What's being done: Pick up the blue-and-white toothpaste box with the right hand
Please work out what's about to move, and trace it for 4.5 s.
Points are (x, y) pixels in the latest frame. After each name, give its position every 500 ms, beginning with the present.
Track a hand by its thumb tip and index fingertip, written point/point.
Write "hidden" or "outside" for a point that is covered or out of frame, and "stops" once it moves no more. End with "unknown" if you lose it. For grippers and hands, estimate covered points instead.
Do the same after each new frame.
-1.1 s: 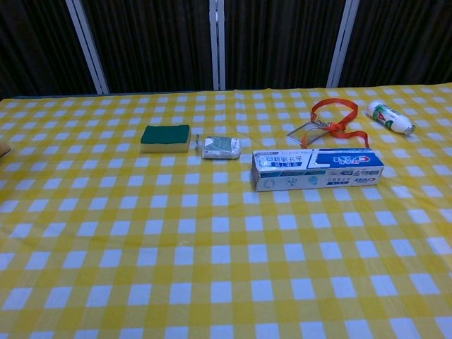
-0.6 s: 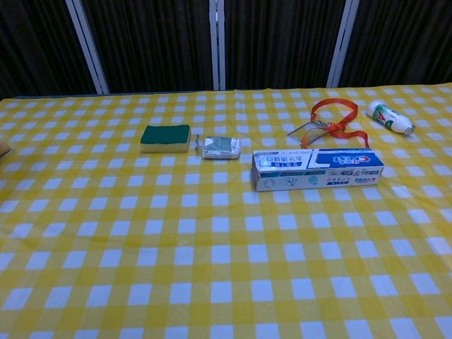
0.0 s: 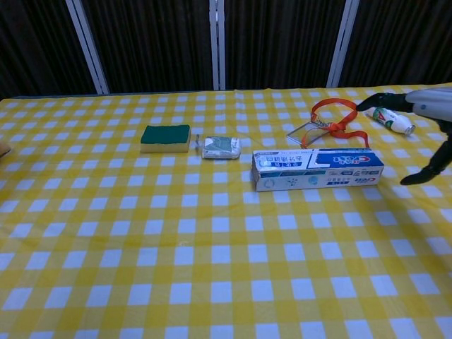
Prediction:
blue-and-white toothpaste box: (317, 169) (317, 169) (319, 162) (326, 134) (342, 64) (340, 9) (370, 27) (371, 82) (364, 145) (359, 196)
blue toothpaste tube: hidden hidden hidden hidden hidden (270, 101) (262, 131) (264, 136) (268, 135) (272, 134)
right robot hand: (401, 183)/(357, 109) (341, 188)/(306, 130) (325, 179)/(298, 137) (333, 145)/(312, 118) (363, 87)/(328, 62) outside (403, 33)/(360, 16) outside outside outside

